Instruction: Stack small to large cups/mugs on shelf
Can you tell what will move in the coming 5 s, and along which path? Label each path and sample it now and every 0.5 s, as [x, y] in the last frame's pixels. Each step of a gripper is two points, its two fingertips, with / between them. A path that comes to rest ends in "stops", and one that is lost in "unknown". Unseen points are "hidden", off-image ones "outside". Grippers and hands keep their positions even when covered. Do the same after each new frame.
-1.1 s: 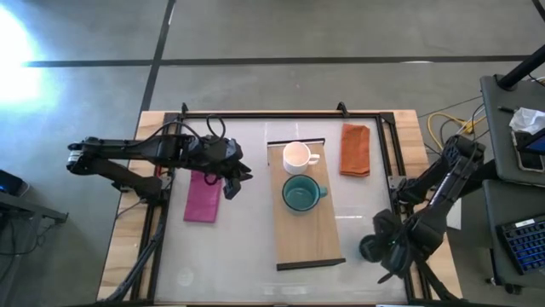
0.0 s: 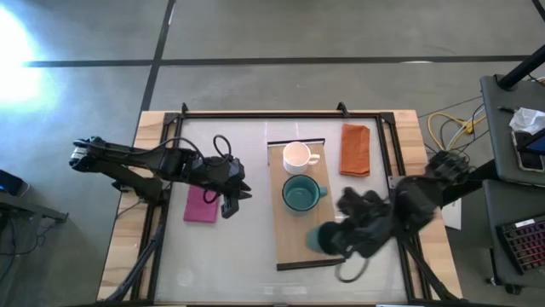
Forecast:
dark green cup: [323, 238] [317, 235] [313, 233] stops
robot's left gripper: [254, 189]/[254, 194] [252, 197]/[252, 202] [252, 197]/[252, 202] [252, 195]/[253, 200] [253, 192]/[254, 198] [258, 204]/[258, 209] [237, 208]/[232, 214] [195, 179]/[191, 185] [207, 162]/[205, 167] [208, 168]/[205, 173] [200, 179]/[197, 183]
robot's right gripper: [340, 227]/[340, 227] [320, 225]/[320, 225] [323, 224]/[323, 224] [321, 223]/[324, 219] [320, 218]/[324, 213] [339, 190]/[342, 186] [345, 194]/[347, 187] [391, 169]/[387, 163] [391, 163]/[388, 158] [374, 170]/[372, 165] [362, 177]/[361, 174]

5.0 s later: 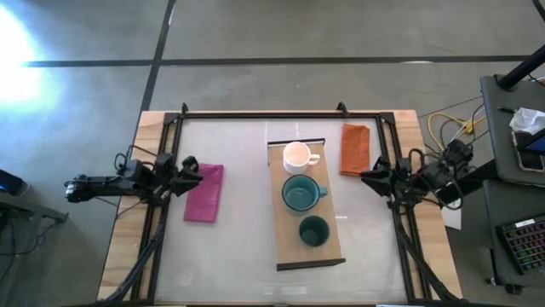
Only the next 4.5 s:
robot's left gripper: [200, 179]/[197, 183] [208, 183]/[205, 187] [211, 184]/[208, 188] stops
robot's right gripper: [362, 177]/[361, 174] [355, 181]/[354, 177] [362, 157]/[365, 154] stops

